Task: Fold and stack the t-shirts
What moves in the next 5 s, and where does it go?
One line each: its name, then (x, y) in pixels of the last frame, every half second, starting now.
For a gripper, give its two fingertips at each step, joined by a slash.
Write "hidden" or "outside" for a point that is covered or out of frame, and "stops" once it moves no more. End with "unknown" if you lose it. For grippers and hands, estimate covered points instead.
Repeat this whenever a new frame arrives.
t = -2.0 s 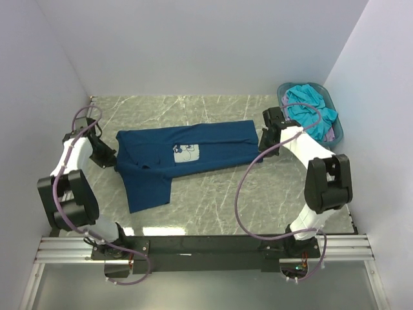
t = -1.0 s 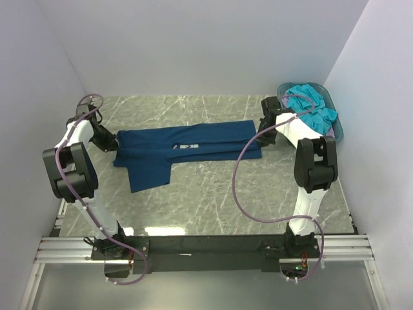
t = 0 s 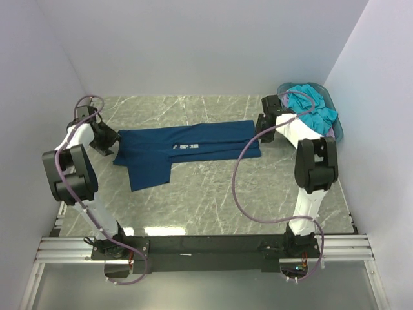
robot's left gripper: (114, 152)/(122, 143) (131, 179)/(140, 172) (134, 185)/(140, 180) (137, 183)/(137, 182) (137, 170)/(137, 170) (137, 131)/(137, 131) (135, 134)/(140, 130) (112, 153)/(123, 143) (114, 161)/(124, 153) (119, 159)/(119, 159) (116, 171)/(116, 171)
robot's right gripper: (254, 140)/(260, 141) (200, 153)/(206, 153) (162, 175)/(168, 174) (166, 181)/(169, 180) (165, 175)/(165, 175) (172, 134)/(172, 134) (168, 127)/(171, 126) (209, 131)/(215, 131) (247, 147)/(253, 148) (254, 147)/(260, 150) (255, 151)/(260, 154)

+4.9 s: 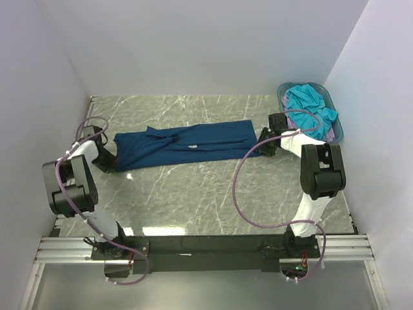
navy blue t-shirt: (183, 145) (183, 146) (193, 159) (195, 161) (197, 164) stops
robot's left gripper: (116, 170)/(116, 170) (115, 171)/(115, 171) (119, 184)/(119, 184) (115, 187)/(121, 176) (136, 167)/(149, 158) (146, 167)/(160, 162) (145, 166)/(159, 161) (145, 167)/(159, 162) (144, 167)/(158, 162) (142, 167)/(156, 162) (141, 167)/(155, 161)
robot's right gripper: (255, 151)/(260, 153) (257, 155)/(257, 155) (271, 165)/(271, 165) (276, 165)/(281, 167) (218, 143)/(224, 141) (177, 151)/(181, 148) (177, 151)/(181, 148) (177, 155)/(180, 152) (175, 155)/(180, 151) (172, 156)/(178, 151) (171, 155)/(177, 150)

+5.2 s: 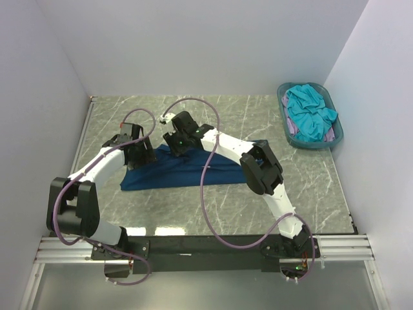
robot's left gripper: (141, 167)/(155, 161) (141, 167)/(155, 161) (141, 167)/(155, 161) (141, 167)/(155, 161) (134, 167)/(145, 161) (138, 160)/(145, 157) (142, 162)/(146, 160) (141, 160)/(141, 160) (134, 162)/(138, 160) (131, 160)/(142, 154) (138, 178)/(150, 172)
robot's right gripper: (171, 153)/(176, 149) (169, 154)/(174, 149) (173, 154)/(173, 154) (171, 144)/(171, 144) (172, 142)/(172, 142) (170, 142)/(170, 142) (169, 143)/(169, 143) (170, 142)/(170, 142) (171, 140)/(174, 137) (183, 141)/(189, 137) (205, 169)/(210, 168)

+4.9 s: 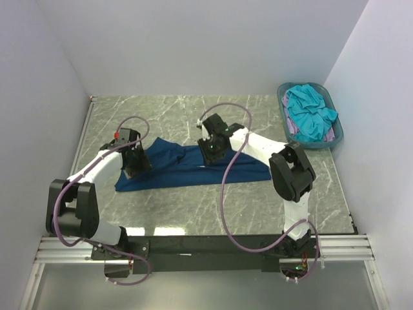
robot's left gripper: (139, 176)/(150, 171) (138, 180)/(151, 174) (137, 181)/(150, 174) (137, 178)/(150, 171) (132, 172)/(145, 164) (131, 172)/(145, 164) (131, 171)/(145, 164) (131, 171)/(145, 164) (131, 171)/(145, 164) (131, 171)/(145, 164) (128, 176)/(141, 168)
robot's right gripper: (205, 165)/(209, 163) (208, 172)/(212, 171) (227, 157)/(231, 157) (245, 161)/(250, 161) (254, 167)/(258, 168) (254, 169)/(257, 169) (254, 154)/(257, 154) (260, 159)/(263, 160) (259, 171)/(262, 171) (256, 153)/(259, 154) (257, 168)/(260, 168)

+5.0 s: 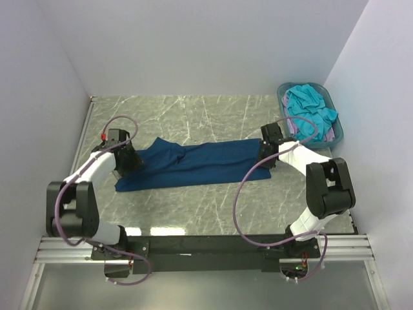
robot's left gripper: (127, 176)/(141, 167) (124, 176)/(135, 165) (124, 151)/(134, 142) (121, 137)/(134, 128) (156, 156)/(171, 150) (164, 152)/(178, 147) (185, 141)/(200, 140) (171, 130)/(186, 127) (171, 133)/(186, 130) (186, 174)/(199, 173) (199, 204)/(207, 205)
robot's right gripper: (257, 166)/(260, 167) (257, 174)/(260, 175) (246, 207)/(251, 206) (229, 178)/(237, 176) (226, 185)/(234, 182) (216, 199)/(221, 196) (197, 217)/(201, 213) (198, 189)/(205, 185) (207, 163)/(212, 162) (225, 175)/(230, 175) (235, 175)/(240, 175)

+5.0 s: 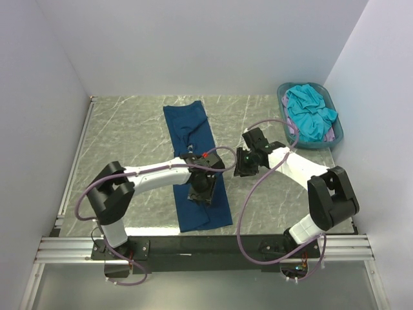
robot's left gripper: (199, 205)/(207, 206) (199, 209)/(202, 210) (203, 212)/(203, 212) (200, 213)/(209, 217) (187, 162)/(200, 162) (164, 121)/(168, 119) (171, 125)/(175, 123) (175, 122)/(178, 120) (182, 125)/(182, 125) (204, 130)/(204, 130) (213, 130)/(214, 129)

